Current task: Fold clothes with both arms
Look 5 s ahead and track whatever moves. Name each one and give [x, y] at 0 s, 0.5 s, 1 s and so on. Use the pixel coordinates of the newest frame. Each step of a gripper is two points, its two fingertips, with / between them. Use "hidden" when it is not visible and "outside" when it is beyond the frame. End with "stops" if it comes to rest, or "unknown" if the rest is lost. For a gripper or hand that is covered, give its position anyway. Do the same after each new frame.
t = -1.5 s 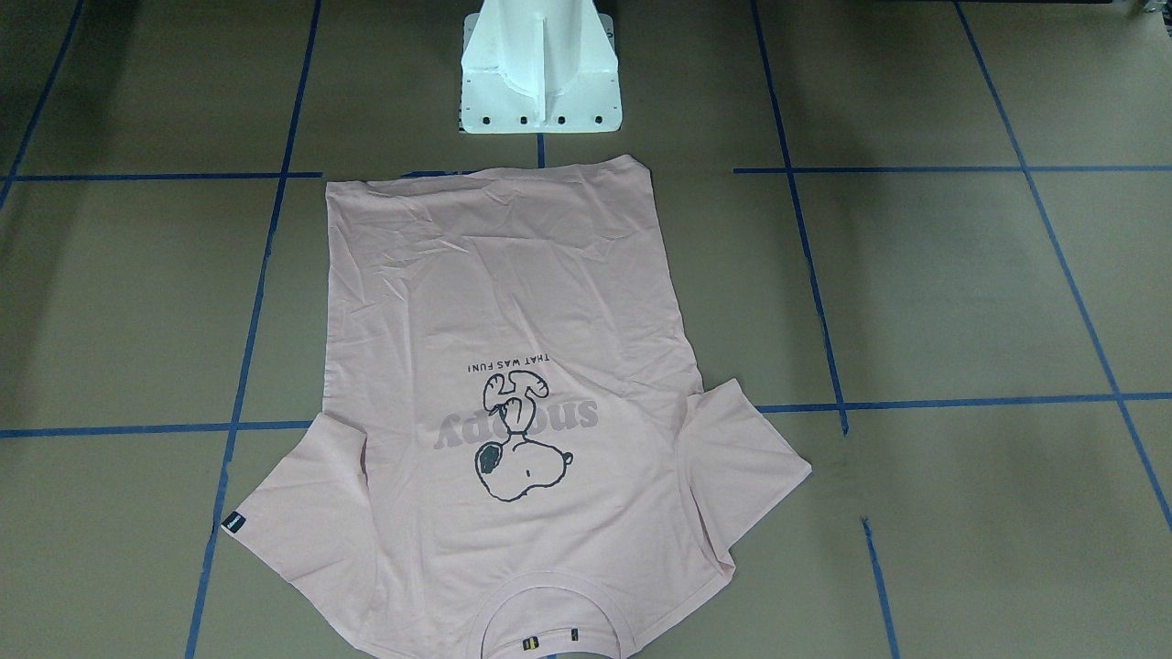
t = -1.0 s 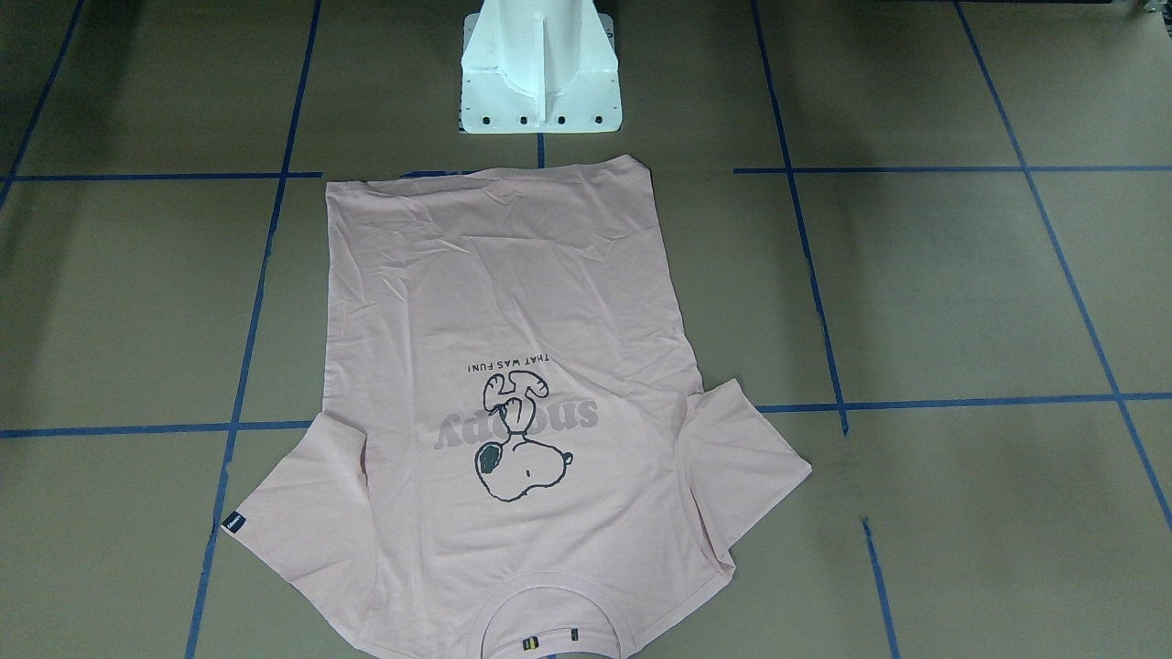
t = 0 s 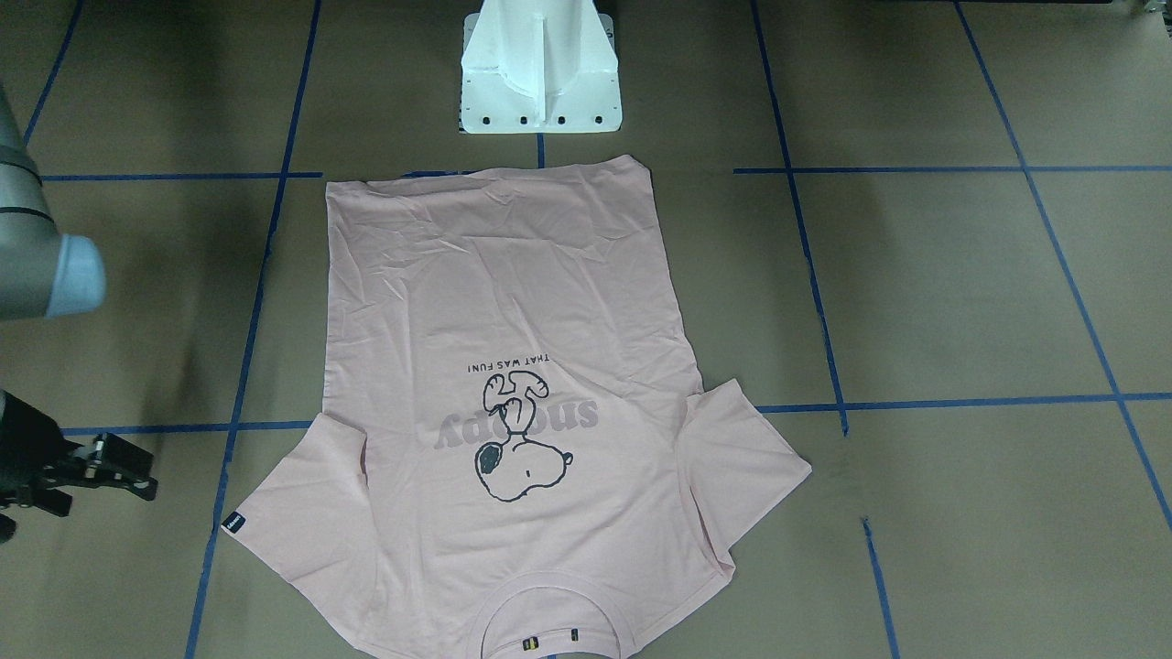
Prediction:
robot's left gripper: outside outside/[1136, 370] outside/[1126, 372] outside/[1127, 372] outside/[1127, 372] outside/[1127, 372] outside/[1127, 371] outside/[1127, 373] [1150, 417]/[1070, 401] [931, 422]/[863, 421] [828, 440]/[767, 442]
robot's right gripper: [148, 498]/[67, 514] [250, 522]/[174, 536] [259, 525]/[190, 536] [257, 529]/[211, 537] [252, 536]/[250, 536] [342, 506]/[340, 507] [441, 487]/[439, 488] [467, 515]/[451, 519] [484, 480]/[418, 490] [385, 407]/[310, 408] [323, 367]/[247, 370]

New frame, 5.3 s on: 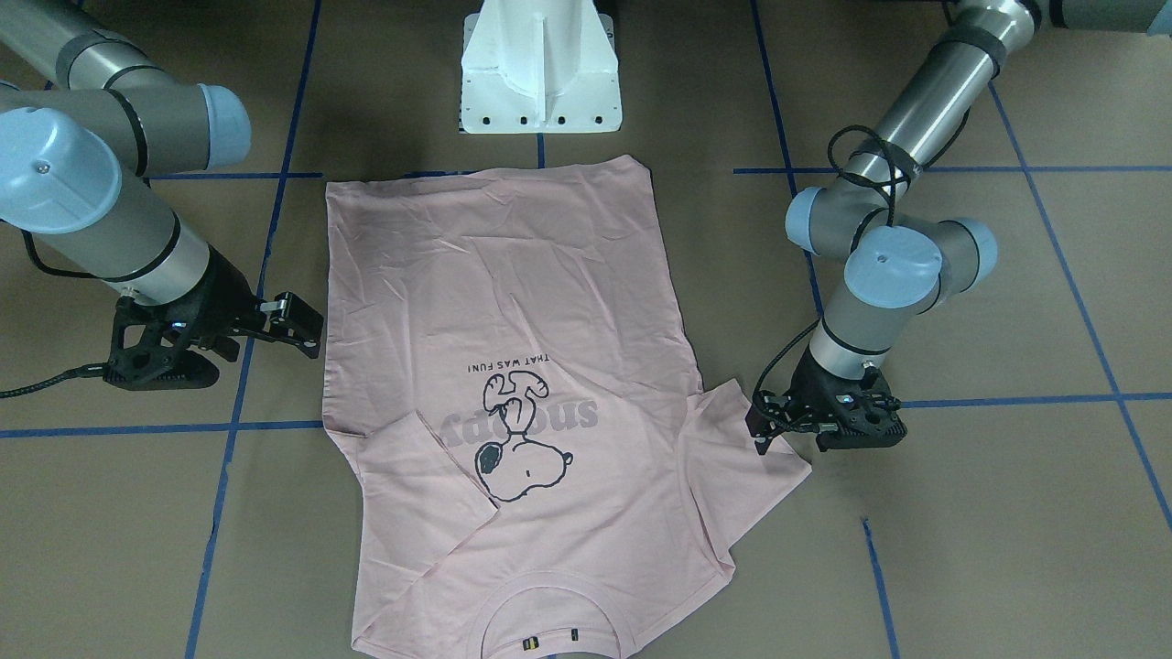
robot's left gripper: [817, 448]/[761, 450] [817, 460]/[764, 463] [808, 469]/[770, 471] [778, 476]/[777, 476] [698, 480]/[697, 480] [619, 473]/[617, 473] [623, 451]/[584, 458] [638, 355]/[574, 358] [661, 305]/[597, 305] stops
robot's right gripper: [315, 353]/[240, 357] [317, 333]/[243, 339] [321, 327]/[247, 334] [323, 325]/[250, 331] [322, 323]/[250, 329] [326, 321]/[253, 328] [346, 305]/[275, 311] [370, 267]/[308, 270] [361, 239]/[304, 239] [361, 211]/[305, 207] [364, 199]/[309, 193]

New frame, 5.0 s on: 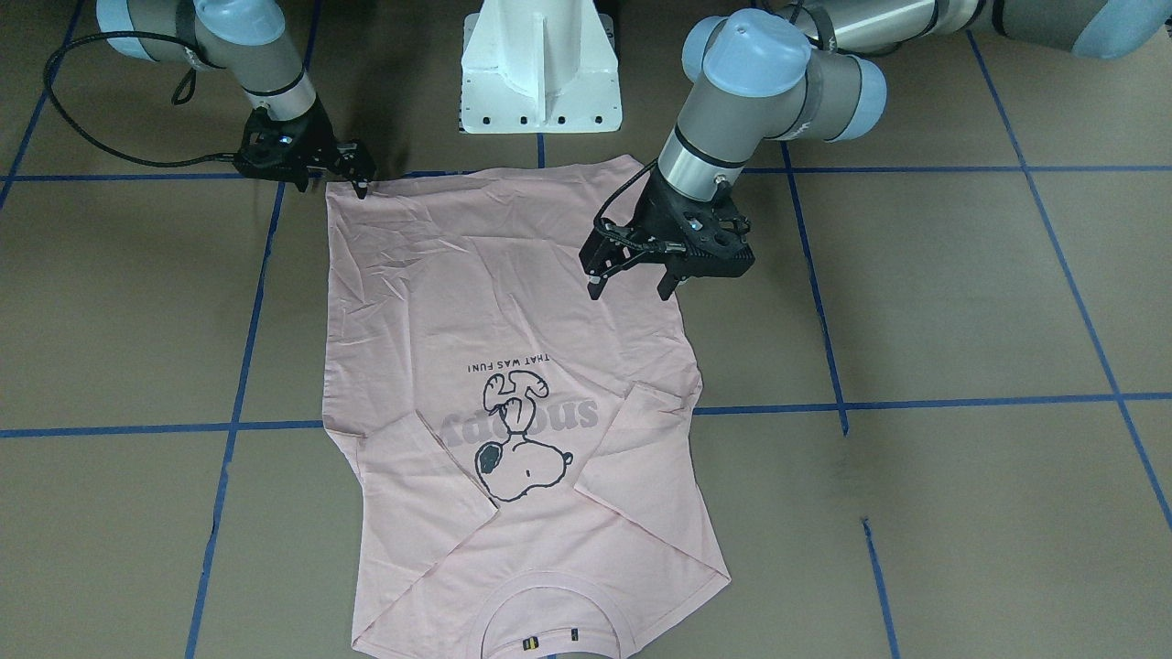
robot's left gripper: [658, 298]/[594, 296] [658, 297]/[593, 295] [660, 298]/[596, 296] [661, 297]/[598, 295] [685, 244]/[630, 249] [666, 162]/[619, 179] [652, 155]/[606, 172] [645, 158]/[602, 174] [642, 162]/[602, 177] [634, 166]/[604, 178] [620, 168]/[619, 169]
robot's right gripper: [364, 199]/[309, 193] [363, 201]/[313, 196] [353, 202]/[328, 199] [344, 200]/[342, 200] [351, 187]/[350, 187] [360, 179]/[358, 179] stops

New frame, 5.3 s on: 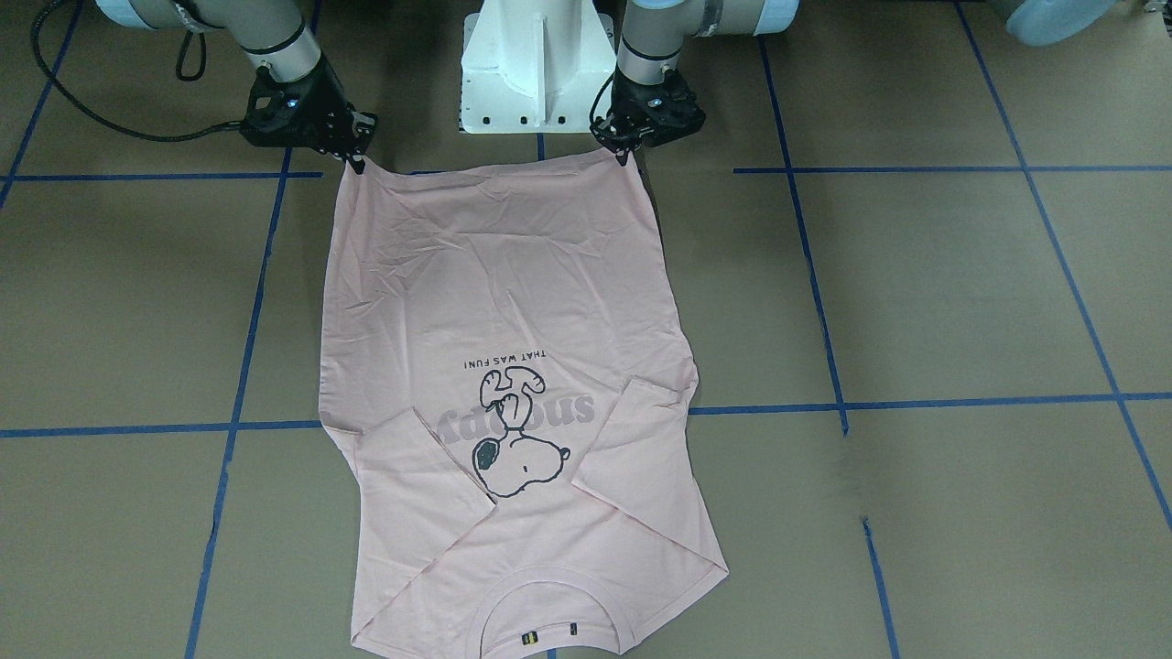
pink Snoopy T-shirt: [515, 405] [517, 353] [520, 305] [520, 330] [520, 355] [523, 387] [525, 401] stops
robot's left gripper: [628, 154]/[627, 154] [648, 125]/[646, 125] [658, 86]/[656, 87] [657, 91]/[656, 91] [693, 170]/[691, 171] [699, 283]/[698, 284] [735, 383]/[733, 384] [726, 424]/[724, 425] [718, 441]/[716, 442] [714, 449]/[712, 450] [721, 445]/[701, 453]
robot's right gripper: [365, 167]/[363, 167] [374, 119]/[373, 119] [388, 65]/[387, 65] [386, 101]/[385, 102] [373, 198]/[372, 198] [375, 314]/[374, 314] [347, 416]/[345, 415] [342, 470]/[341, 470] [349, 486]/[347, 485] [353, 488]/[351, 487] [372, 486]/[341, 477]

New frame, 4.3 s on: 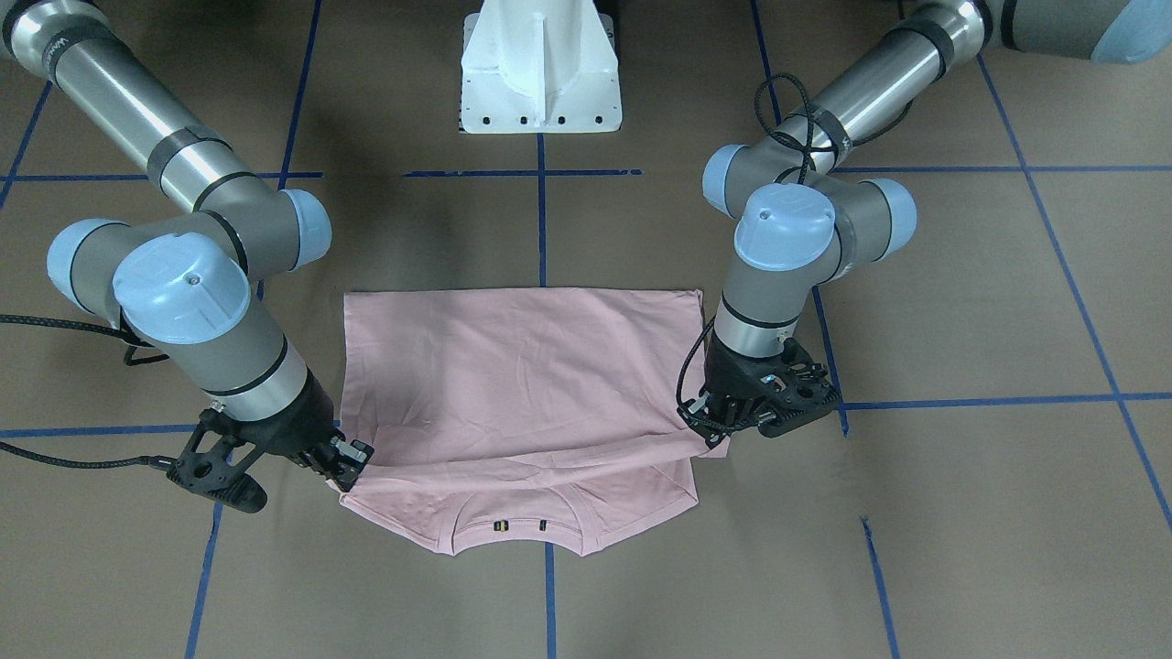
pink Snoopy T-shirt: [524, 410] [524, 410] [524, 410] [524, 410] [524, 410] [524, 410] [524, 410] [524, 410] [492, 375] [455, 331] [432, 291]
robot's left gripper: [716, 448]/[714, 449] [713, 449]/[710, 450] [734, 436]/[688, 454] [732, 419]/[671, 440] [724, 397]/[664, 418] [734, 382]/[676, 403] [732, 375]/[674, 395] [732, 375]/[675, 395] [731, 375]/[673, 395] [729, 372]/[671, 392] [721, 363]/[662, 380]
robot's right gripper: [350, 489]/[349, 488] [358, 485]/[355, 484] [383, 480]/[326, 463] [368, 380]/[308, 369] [377, 311]/[319, 305] [384, 303]/[338, 299] [374, 305]/[339, 302] [359, 303]/[358, 303] [342, 274]/[341, 274] [325, 174]/[323, 174] [345, 90]/[337, 90]

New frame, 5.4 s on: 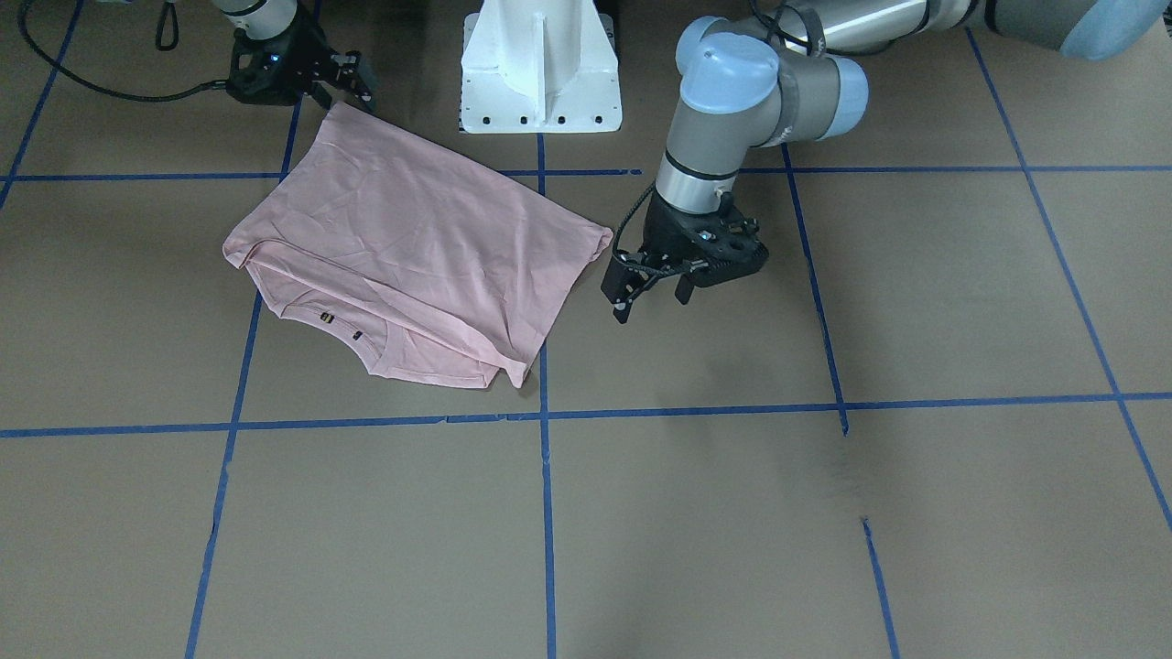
pink Snoopy T-shirt: [414, 258] [414, 258] [414, 258] [414, 258] [414, 258] [428, 267] [476, 299] [495, 330] [512, 361] [523, 380] [526, 383]
robot's left gripper: [680, 307]/[623, 324] [627, 230]/[578, 253] [623, 229]/[579, 252] [619, 233]/[582, 253] [599, 245]/[597, 245] [613, 268]/[612, 268] [658, 343]/[657, 344] [667, 440]/[665, 441] [643, 510]/[641, 511] [640, 535]/[639, 536] [671, 535]/[636, 543]
robot's right gripper: [373, 113]/[333, 111] [378, 149]/[326, 148] [382, 159]/[331, 158] [382, 160]/[330, 159] [382, 159]/[331, 159] [382, 162]/[330, 160] [383, 169]/[332, 167] [386, 176]/[335, 175] [389, 187]/[337, 185] [397, 205]/[344, 202] [397, 209]/[345, 206]

